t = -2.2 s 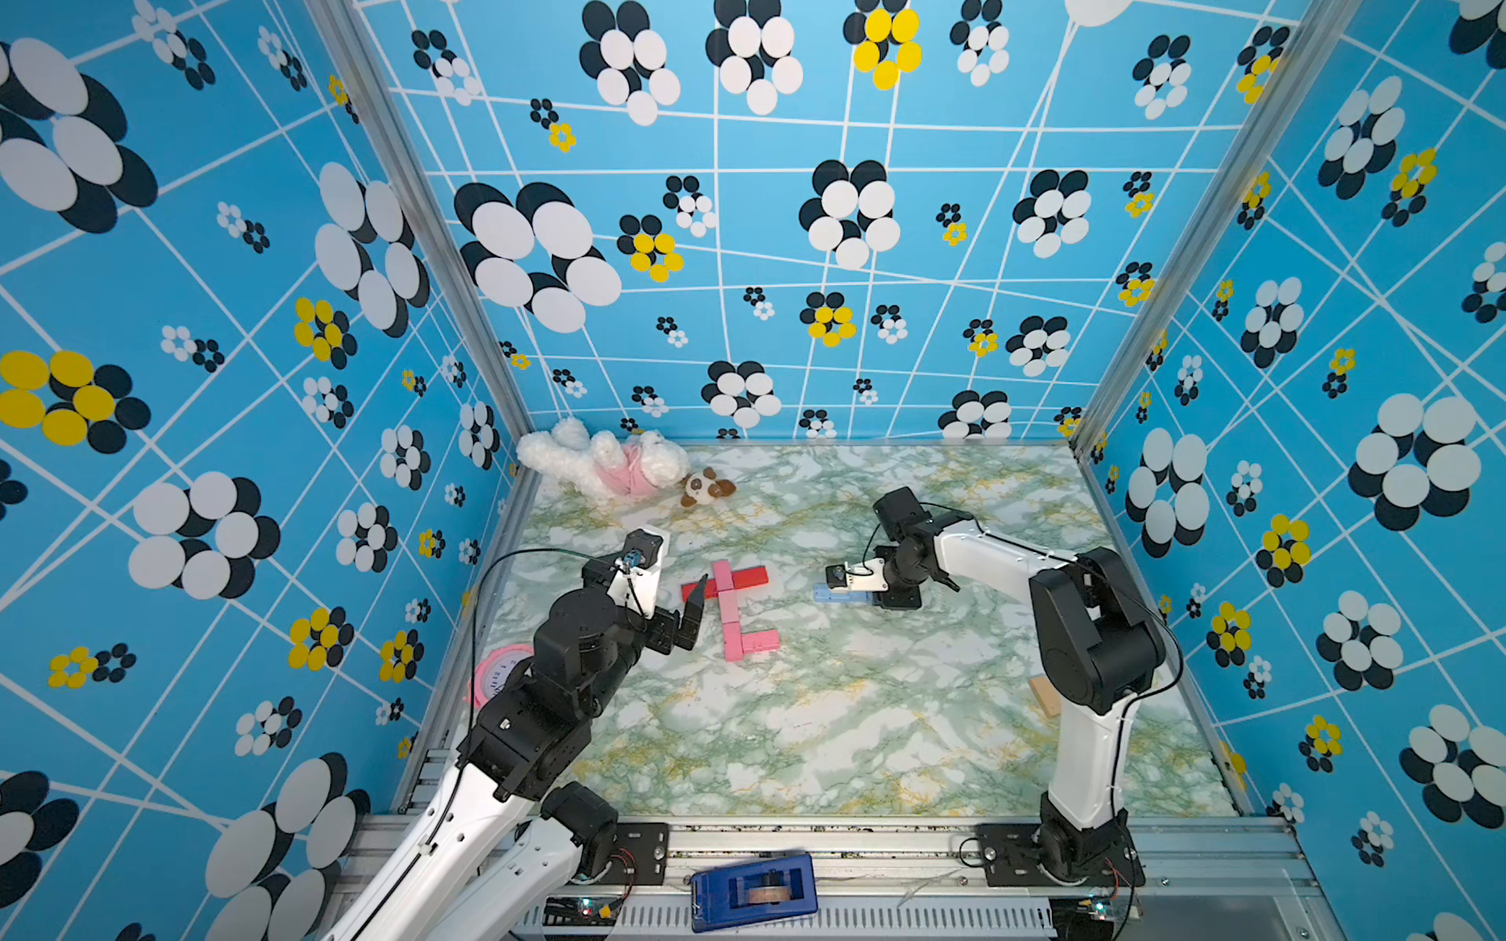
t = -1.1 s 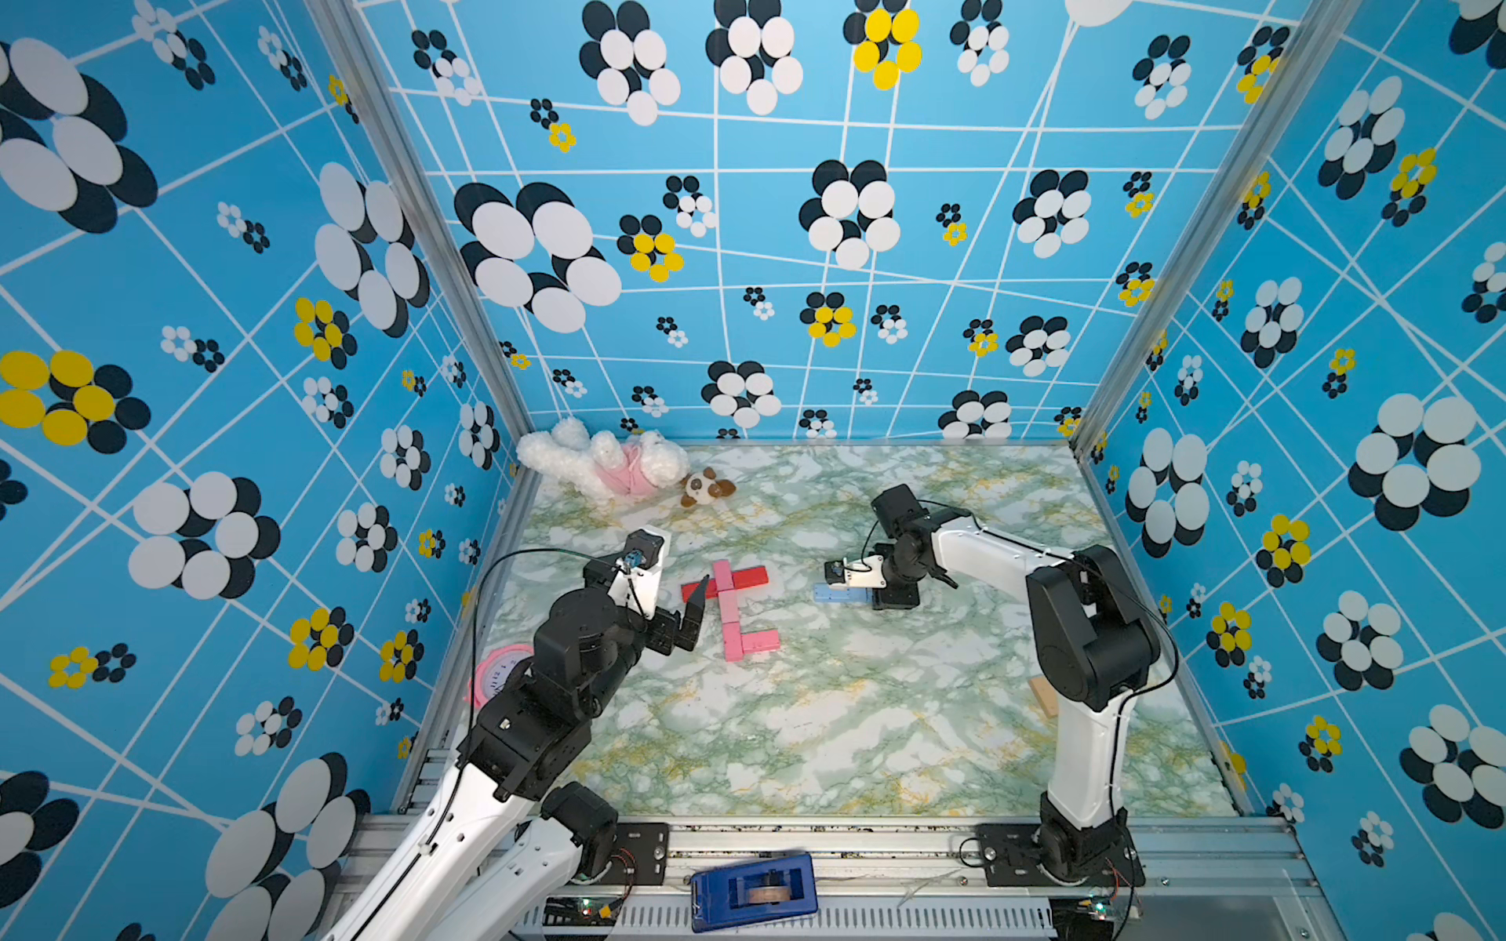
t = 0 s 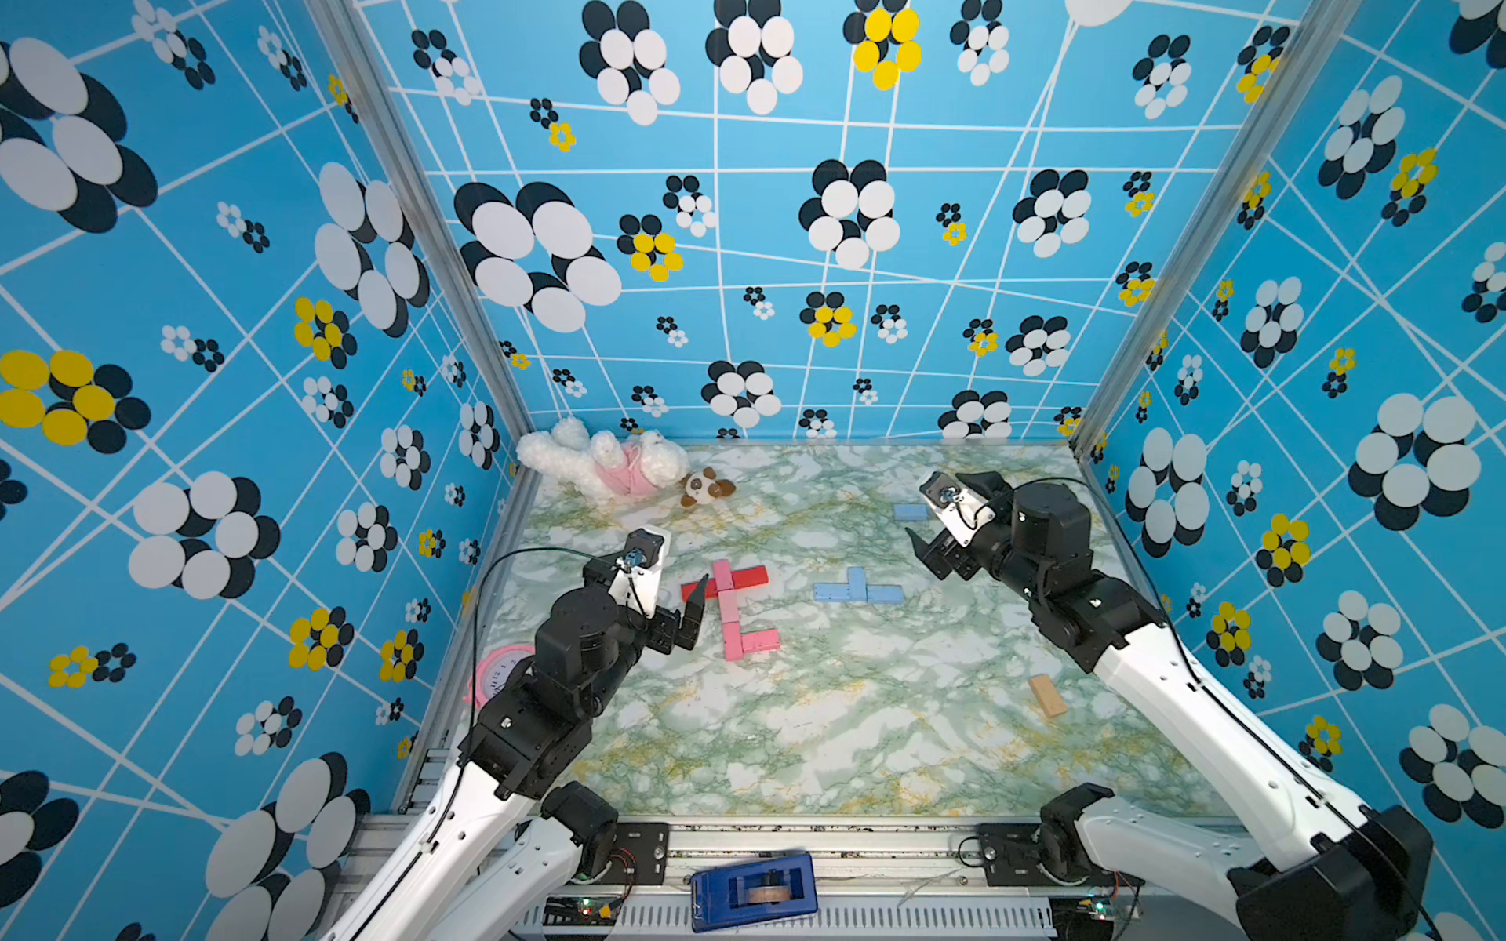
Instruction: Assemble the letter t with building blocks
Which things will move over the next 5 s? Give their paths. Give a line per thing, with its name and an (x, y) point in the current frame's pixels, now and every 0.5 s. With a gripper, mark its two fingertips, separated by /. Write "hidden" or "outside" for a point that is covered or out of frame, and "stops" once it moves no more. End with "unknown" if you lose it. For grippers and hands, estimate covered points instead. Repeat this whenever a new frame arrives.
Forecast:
robot's right gripper: (909, 529)/(958, 478) (987, 484)/(1062, 466) (1004, 482)/(1076, 473) (1015, 500)/(1057, 506) (1033, 503)/(1046, 508) (1035, 521)/(1044, 525) (1034, 530)/(1041, 533) (1032, 549)/(1035, 550) (1033, 555)/(1038, 557) (1019, 548)/(1046, 557) (1012, 553)/(1039, 559)

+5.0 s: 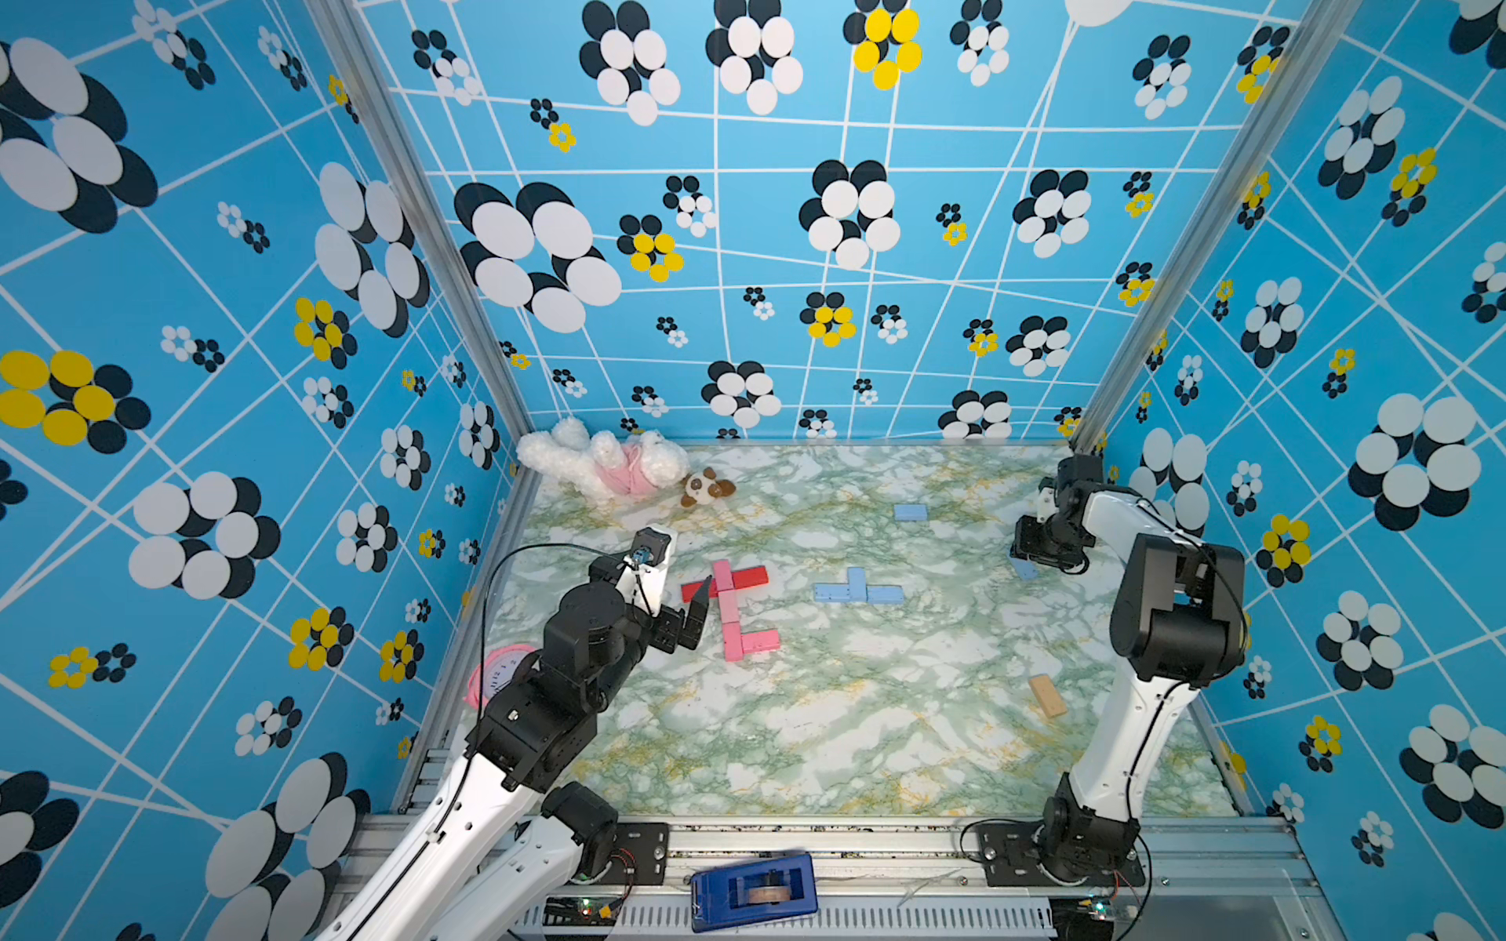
light blue block: (1024, 565) (1024, 565) (1024, 566) (1024, 567) (1023, 569) (1012, 579) (974, 601) (912, 619) (865, 621) stops
robot's right gripper: (1012, 553)/(1039, 559) (1012, 554)/(1035, 560) (1012, 556)/(1033, 561) (1013, 557)/(1028, 561) (1012, 559)/(1027, 563) (1013, 559)/(1028, 564) (980, 593)/(995, 598) (905, 617)/(921, 619) (853, 616)/(868, 617) stops

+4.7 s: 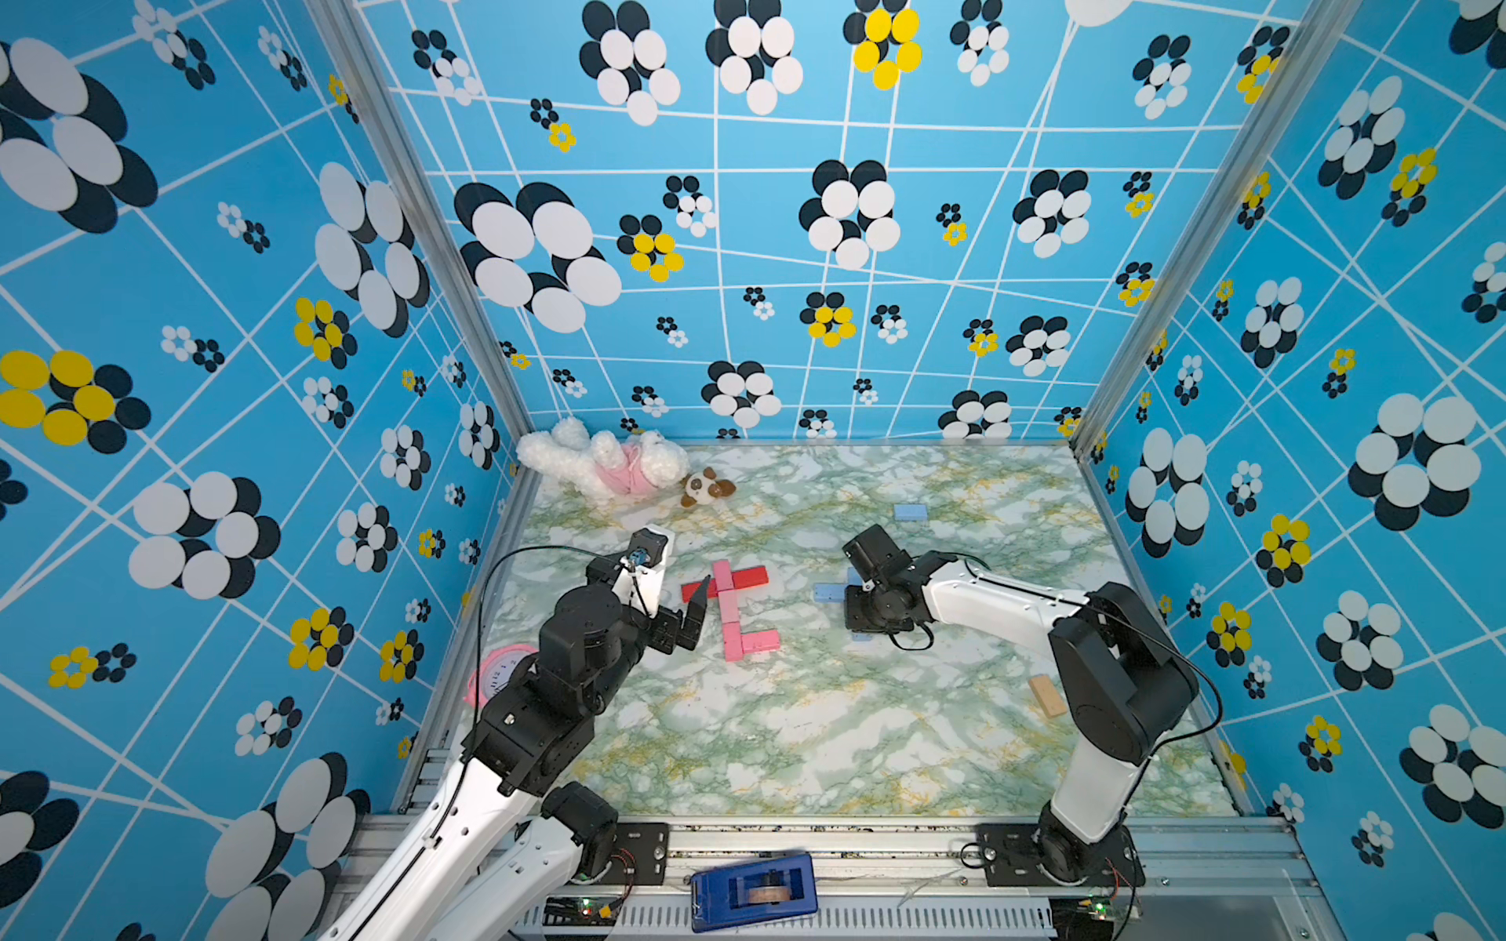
robot's right gripper: (852, 619)/(868, 619) (851, 618)/(867, 618) (850, 615)/(866, 616) (851, 615)/(867, 615) (851, 614)/(867, 615) (851, 614)/(867, 615) (851, 613)/(867, 614) (848, 615)/(873, 617) (850, 600)/(879, 603) (888, 566)/(930, 564) (924, 497)/(959, 496)

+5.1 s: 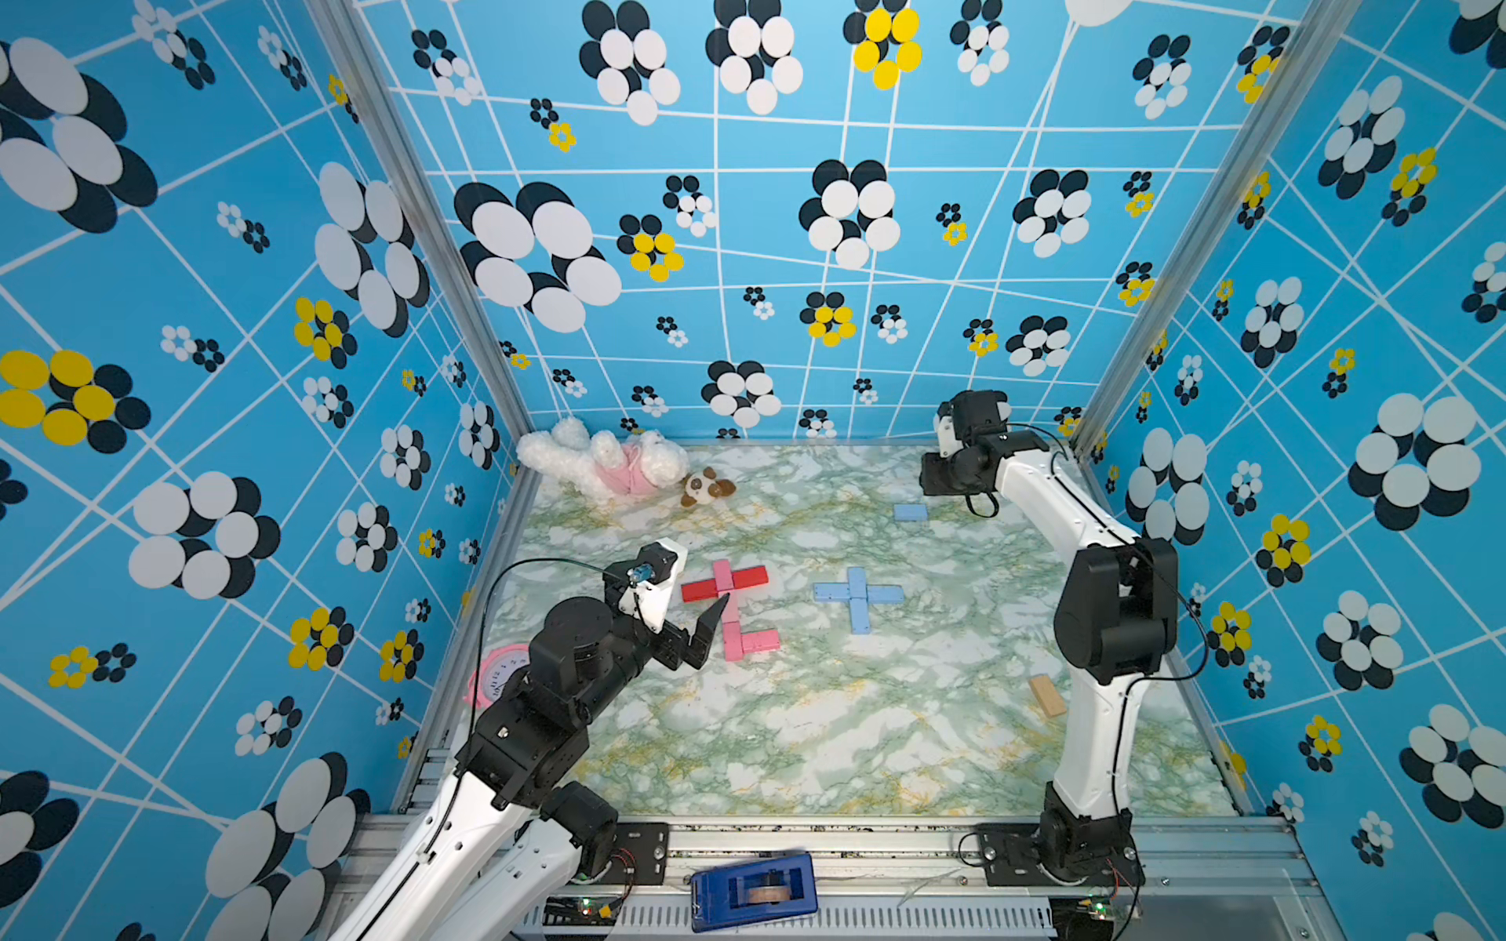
robot's right gripper: (921, 481)/(947, 480) (914, 480)/(925, 481) (910, 496)/(920, 497) (910, 497)/(920, 498) (908, 502)/(917, 503) (917, 500)/(925, 501) (918, 498)/(926, 500) (917, 520)/(925, 521) (902, 530)/(915, 533) (897, 524)/(926, 522) (888, 521)/(913, 517)

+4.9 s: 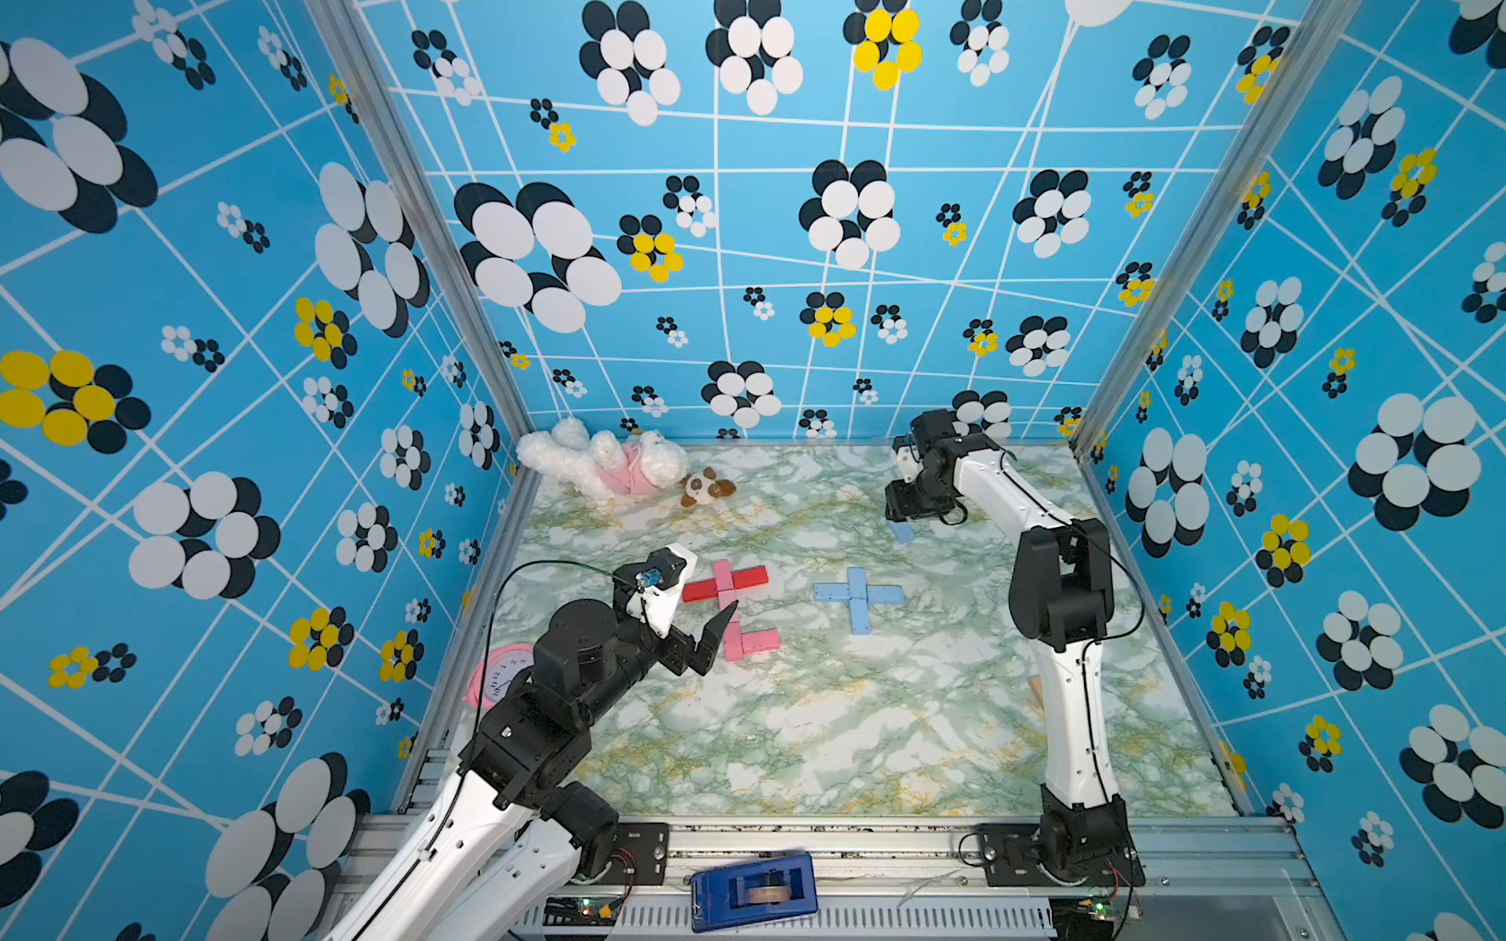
light blue block: (901, 527) (901, 527) (901, 527) (922, 552) (933, 588) (913, 633) (867, 666) (860, 666) stops
robot's left gripper: (676, 561)/(736, 603) (674, 560)/(735, 602) (674, 560)/(734, 602) (675, 561)/(735, 602) (699, 555)/(755, 600) (713, 535)/(769, 577) (704, 544)/(761, 585) stops
robot's right gripper: (888, 515)/(914, 511) (892, 528)/(914, 525) (897, 529)/(910, 527) (909, 544)/(924, 543) (931, 594)/(948, 596) (912, 622)/(929, 623) (859, 664)/(875, 664) stops

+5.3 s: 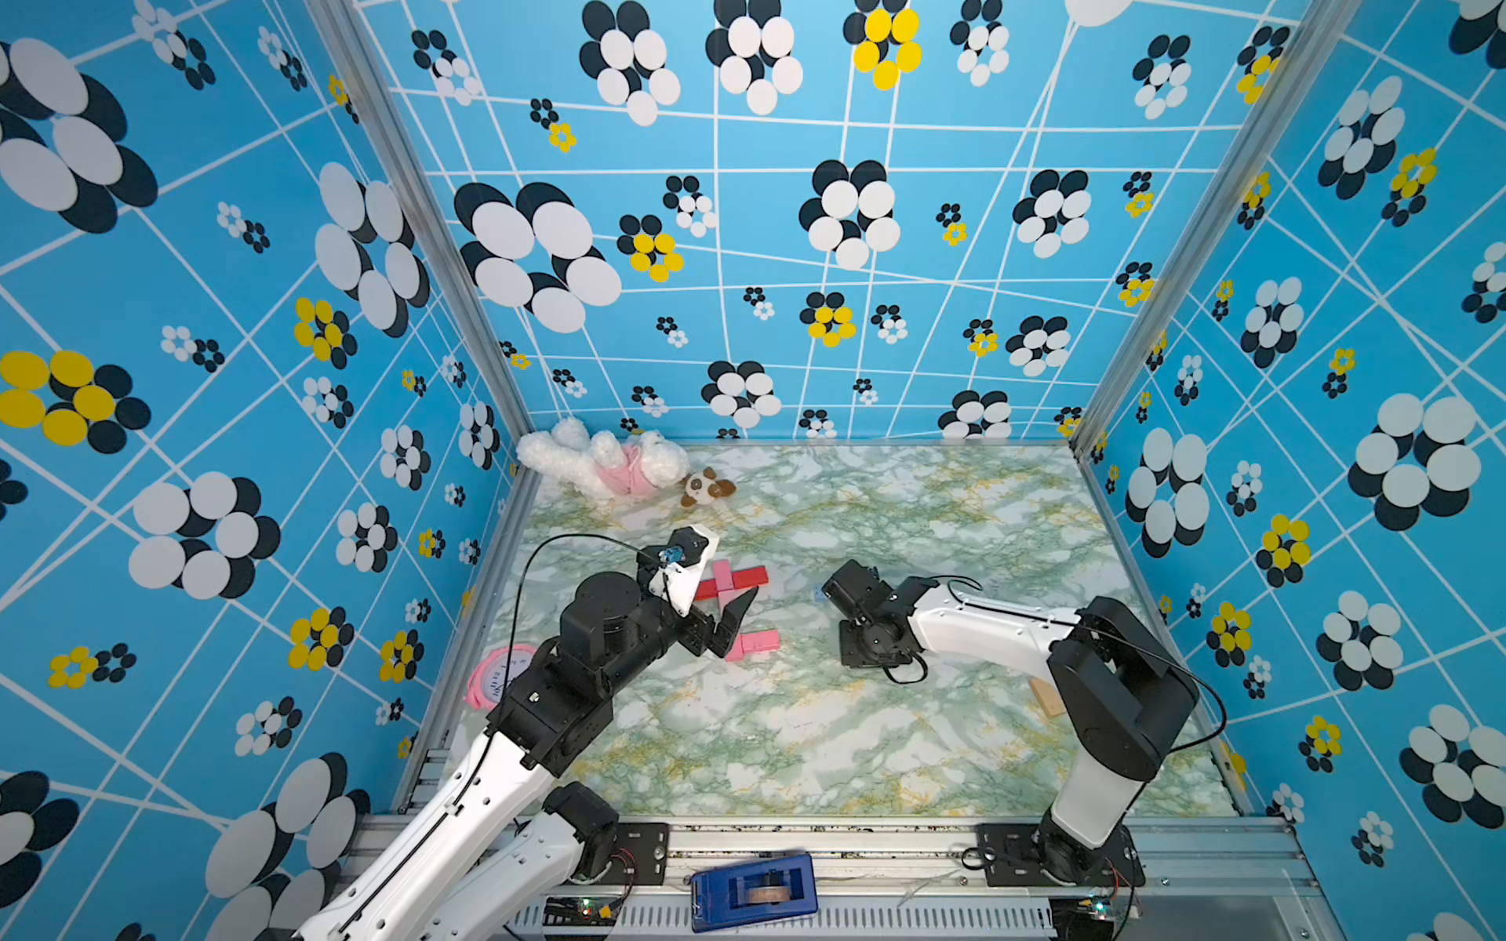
robot's right gripper: (855, 654)/(872, 653) (852, 654)/(874, 653) (846, 648)/(880, 649) (864, 617)/(908, 618) (980, 638)/(1027, 655) (1027, 656)/(1070, 685) (1036, 668)/(1071, 696) (1035, 671)/(1066, 696) (1036, 675)/(1057, 693) (1018, 669)/(1040, 689) (1006, 680)/(1031, 702)

